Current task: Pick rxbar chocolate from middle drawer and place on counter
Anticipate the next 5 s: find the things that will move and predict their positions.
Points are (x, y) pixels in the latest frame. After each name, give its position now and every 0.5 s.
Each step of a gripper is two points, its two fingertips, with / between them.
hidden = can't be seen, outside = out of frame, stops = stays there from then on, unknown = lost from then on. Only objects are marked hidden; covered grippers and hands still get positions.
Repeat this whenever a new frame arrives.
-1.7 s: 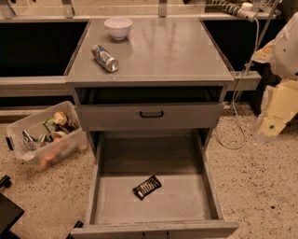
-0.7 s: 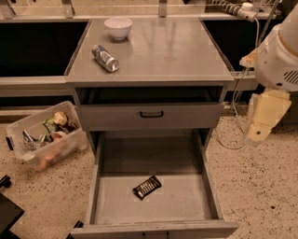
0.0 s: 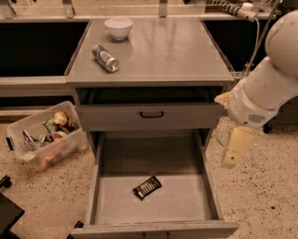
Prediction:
robot gripper: (225, 166)/(215, 99) (221, 172)/(211, 110) (213, 182)/(205, 122) (200, 194)/(196, 136) (183, 198)/(183, 144) (170, 199)/(173, 149) (163, 204)/(165, 156) (154, 208)/(156, 163) (149, 208)/(153, 164) (148, 206)/(152, 162) (144, 201)/(149, 159)

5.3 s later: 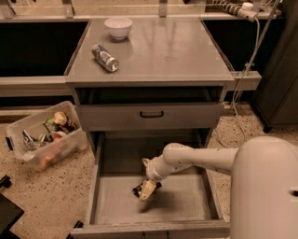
black rxbar chocolate bar: (147, 188) (147, 188) (147, 188) (147, 188) (148, 187) (149, 185) (151, 184) (148, 184) (142, 182) (140, 178) (138, 165)
robot gripper: (142, 200)/(143, 159) (142, 200)/(142, 160) (144, 202)/(145, 162) (144, 200)/(145, 164) (142, 196)/(143, 169) (141, 191)/(142, 171) (140, 188)/(140, 175) (137, 188)/(137, 174) (132, 188)/(133, 171) (129, 184)/(129, 166) (126, 171)/(126, 153)

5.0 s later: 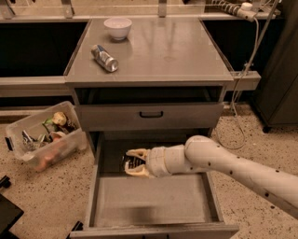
black rxbar chocolate bar: (138, 165) (137, 136) (136, 108) (136, 101) (138, 78) (137, 53) (140, 43) (150, 42) (152, 45) (155, 49) (159, 53)
robot gripper: (126, 171)/(126, 153) (124, 141)/(124, 123) (122, 115)/(122, 96) (123, 107)/(122, 88) (124, 84)/(122, 64) (123, 60)/(121, 39) (126, 49)/(124, 29) (138, 47)/(137, 29) (140, 50)/(139, 33) (142, 52)/(142, 36) (147, 55)/(147, 40)

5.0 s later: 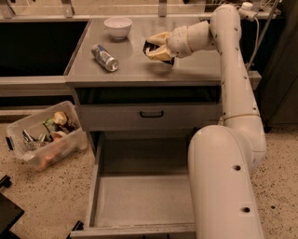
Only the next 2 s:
black rxbar chocolate bar: (159, 53) (159, 57) (159, 60) (158, 63) (158, 66)
robot gripper: (147, 55)/(147, 40) (146, 57)/(147, 44) (147, 63)/(149, 44) (149, 70)/(151, 42) (150, 77)/(153, 39)

